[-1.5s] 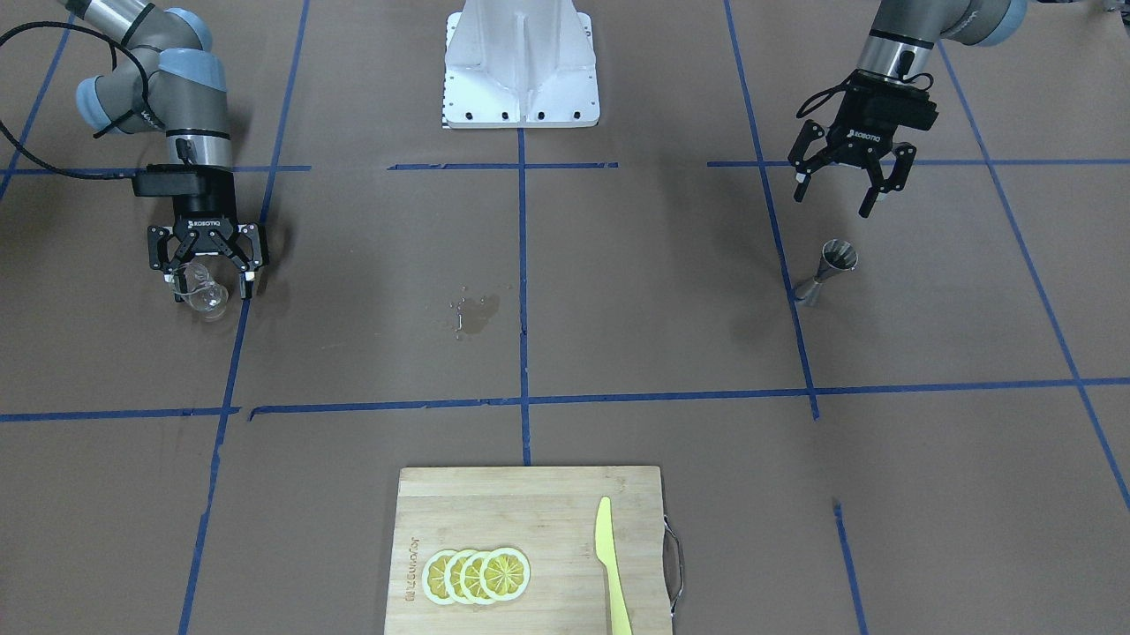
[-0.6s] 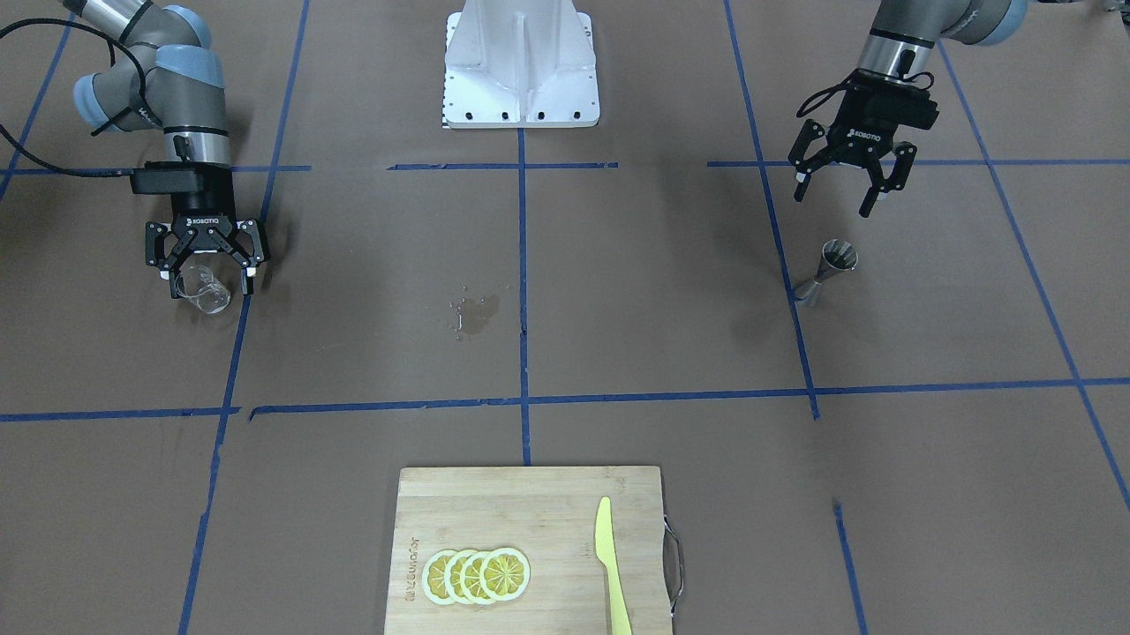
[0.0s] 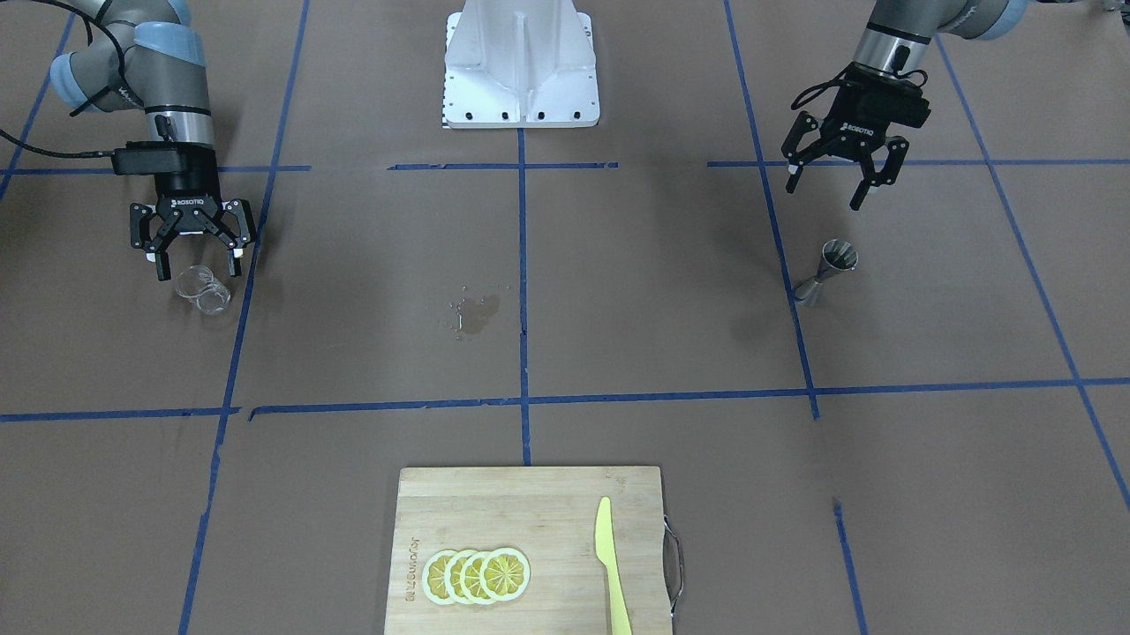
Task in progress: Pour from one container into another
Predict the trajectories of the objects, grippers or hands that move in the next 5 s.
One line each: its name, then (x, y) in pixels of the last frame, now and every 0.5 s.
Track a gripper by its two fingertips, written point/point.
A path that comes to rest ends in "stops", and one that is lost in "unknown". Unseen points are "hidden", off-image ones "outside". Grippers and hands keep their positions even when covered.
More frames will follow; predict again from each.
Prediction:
robot's left gripper: (850, 209)/(791, 193) (841, 181)/(780, 164) (850, 178)/(788, 161) (852, 175)/(790, 157) (872, 189)/(805, 171) (882, 208)/(810, 191) (889, 241)/(814, 220) (945, 314)/(865, 288) (1067, 370)/(978, 339) outside outside
robot's right gripper: (234, 278)/(169, 281) (231, 254)/(169, 261) (246, 212)/(186, 225) (236, 166)/(176, 182) (231, 144)/(168, 158) (203, 134)/(138, 143) (151, 138)/(80, 150) (97, 174)/(11, 189) outside outside outside

